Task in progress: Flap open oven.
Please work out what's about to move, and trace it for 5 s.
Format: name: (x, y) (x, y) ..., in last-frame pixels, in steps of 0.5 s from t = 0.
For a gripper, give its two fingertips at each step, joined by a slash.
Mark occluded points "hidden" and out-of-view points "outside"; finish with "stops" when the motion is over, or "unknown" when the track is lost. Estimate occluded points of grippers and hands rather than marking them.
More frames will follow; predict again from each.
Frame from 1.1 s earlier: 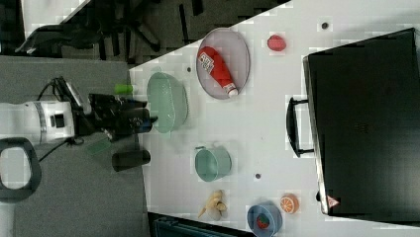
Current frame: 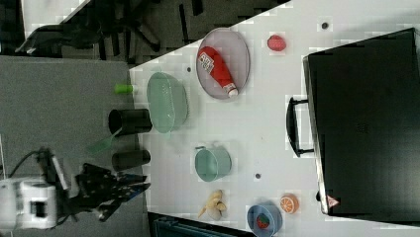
oven door with black handle: (308, 128) (308, 128) (308, 128) (308, 128) (308, 128) (307, 127) (302, 126) (297, 126) stops
robot gripper: (146, 177)/(150, 185) (183, 168)/(187, 175) (224, 148)/(229, 151) (275, 128)/(279, 126) (293, 129)/(297, 127) (300, 128)/(305, 127) (291, 127)/(295, 126) (282, 126)/(285, 126) (277, 124)/(280, 124) (276, 123)/(279, 122) (275, 121)/(278, 121)

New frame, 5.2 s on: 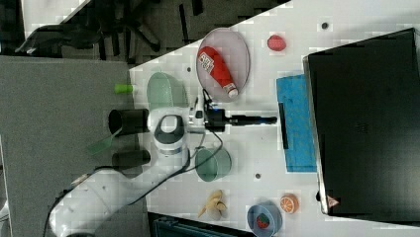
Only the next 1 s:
robot gripper: (275, 120)/(278, 120) (241, 112)/(244, 114) (207, 104)/(210, 109)

